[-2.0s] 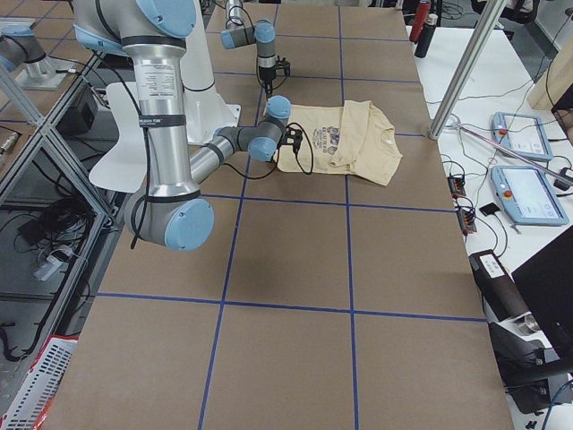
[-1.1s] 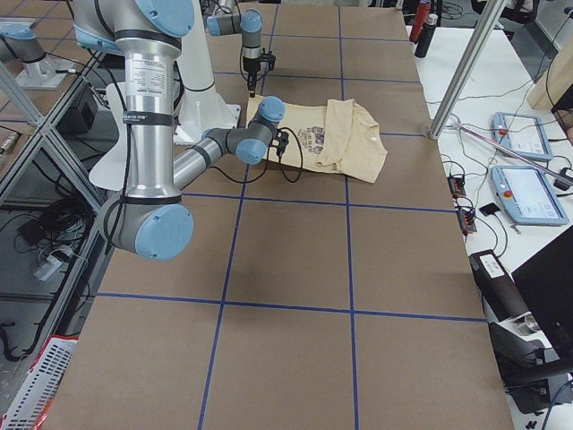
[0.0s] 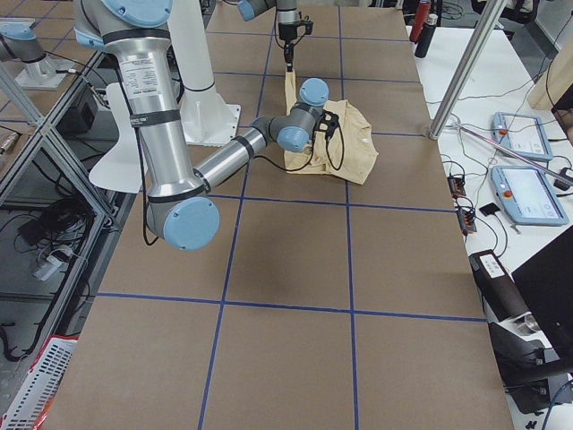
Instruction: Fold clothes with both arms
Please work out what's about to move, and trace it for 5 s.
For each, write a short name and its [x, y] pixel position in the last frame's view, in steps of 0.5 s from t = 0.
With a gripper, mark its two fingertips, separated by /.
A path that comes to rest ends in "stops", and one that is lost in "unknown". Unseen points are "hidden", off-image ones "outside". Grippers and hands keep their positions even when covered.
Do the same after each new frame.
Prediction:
pale yellow T-shirt: [328, 139] [333, 138] [337, 138] [339, 138] stops
robot's left gripper: [291, 73]/[291, 74] [325, 83]/[324, 83] [332, 75]/[332, 75] [331, 72]/[331, 73] [334, 76]/[334, 76] [342, 86]/[342, 86] [353, 93]/[353, 93] [359, 97]/[359, 97] stops
robot's right gripper: [301, 138]/[301, 138] [334, 139]/[334, 140] [344, 137]/[344, 137] [351, 135]/[351, 136] [356, 134]/[356, 134] [364, 133]/[364, 134] [371, 140]/[371, 141] [374, 147]/[374, 148] [373, 153]/[373, 154] [372, 155]/[372, 156] [367, 155]/[367, 155]

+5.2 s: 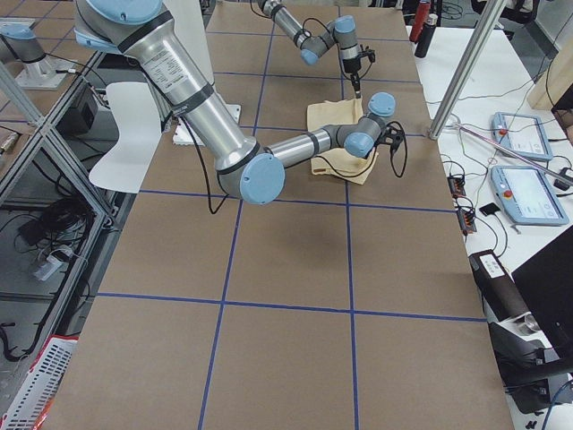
pale yellow T-shirt: [341, 141] [341, 141] [341, 141] [341, 141] [341, 141] [341, 141] [341, 141] [341, 141] [327, 138] [312, 135] [297, 132]
robot's left gripper: [358, 99]/[358, 99] [358, 94]/[359, 98] [355, 86]/[356, 92] [353, 78]/[355, 84] stops
robot's right gripper: [366, 155]/[366, 156] [368, 149]/[364, 159] [363, 143]/[356, 163] [335, 151]/[328, 169] [323, 159]/[315, 177] [317, 159]/[310, 176] [315, 162]/[311, 170] [312, 166]/[311, 166] [291, 148]/[291, 148] [257, 126]/[257, 127] [244, 115]/[241, 118]

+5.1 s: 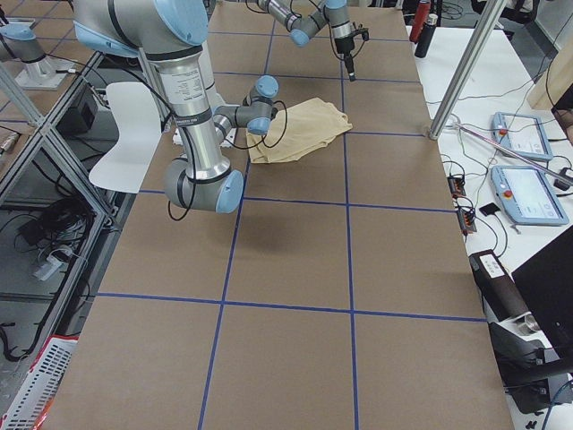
pale yellow T-shirt: [295, 132] [295, 132] [295, 132] [295, 132] [295, 132] [295, 132] [295, 132] [295, 132] [303, 130] [312, 128] [320, 126]
robot's left gripper: [352, 77]/[353, 82] [346, 79]/[347, 85] [323, 89]/[325, 95] [314, 94]/[316, 100] [314, 97]/[316, 103] [315, 100]/[316, 105] [315, 102]/[316, 105] [317, 102]/[317, 103] [326, 101]/[326, 101] [345, 104]/[345, 104] [359, 108]/[359, 108]
robot's right gripper: [245, 114]/[242, 118] [286, 110]/[275, 126] [320, 114]/[311, 133] [328, 113]/[319, 133] [328, 113]/[320, 133] [328, 113]/[320, 133] [330, 113]/[321, 133] [331, 114]/[322, 133] [334, 114]/[325, 134] stops

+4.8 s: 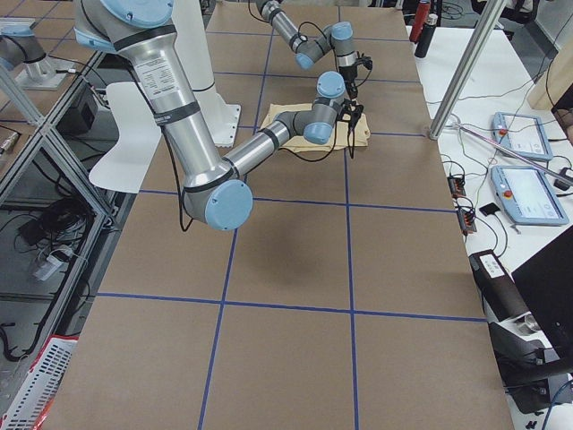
pale yellow T-shirt: [316, 127] [325, 126] stops
robot's left gripper: [354, 106]/[354, 107] [365, 107]/[365, 107] [369, 102]/[371, 105] [375, 85]/[379, 92] [364, 67]/[367, 73] [356, 57]/[358, 63] stops
robot's right gripper: [338, 115]/[328, 135] [338, 117]/[329, 137] [338, 117]/[329, 137] [337, 117]/[329, 137] [328, 113]/[323, 132] [304, 117]/[305, 133] [287, 119]/[294, 130] [285, 125]/[292, 131] [284, 129]/[289, 134] [285, 132]/[289, 135] [289, 134]/[289, 134]

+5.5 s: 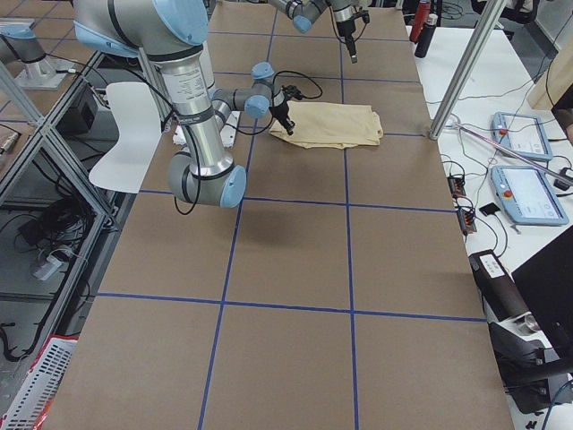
robot's right gripper: [291, 134]/[291, 134] [286, 138]/[286, 139] [282, 141]/[282, 141] [281, 140]/[281, 140] [284, 135]/[288, 143] [296, 128]/[302, 141] [301, 135]/[308, 147] [301, 139]/[308, 151] [304, 142]/[311, 153] [309, 147]/[316, 159] [316, 151]/[323, 163]

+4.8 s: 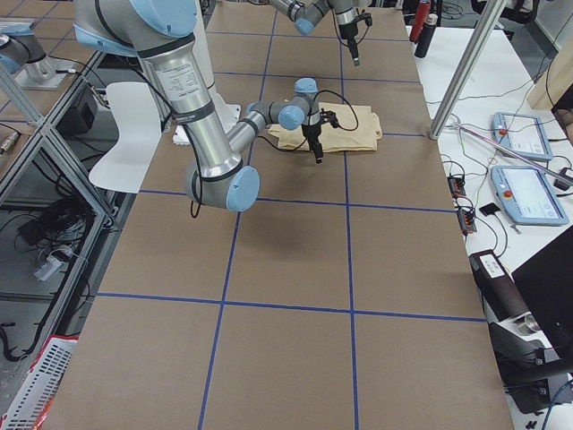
robot's left gripper: [355, 60]/[357, 67] [355, 61]/[357, 67] [352, 62]/[354, 68] [325, 79]/[329, 81] [293, 96]/[299, 98] [287, 102]/[293, 104] [288, 103]/[293, 106] [288, 103]/[293, 106] [288, 104]/[293, 107] stops
robot's right gripper: [312, 150]/[319, 162] [323, 143]/[329, 156] [320, 130]/[324, 145] [315, 123]/[315, 140] [314, 118]/[311, 136] stops

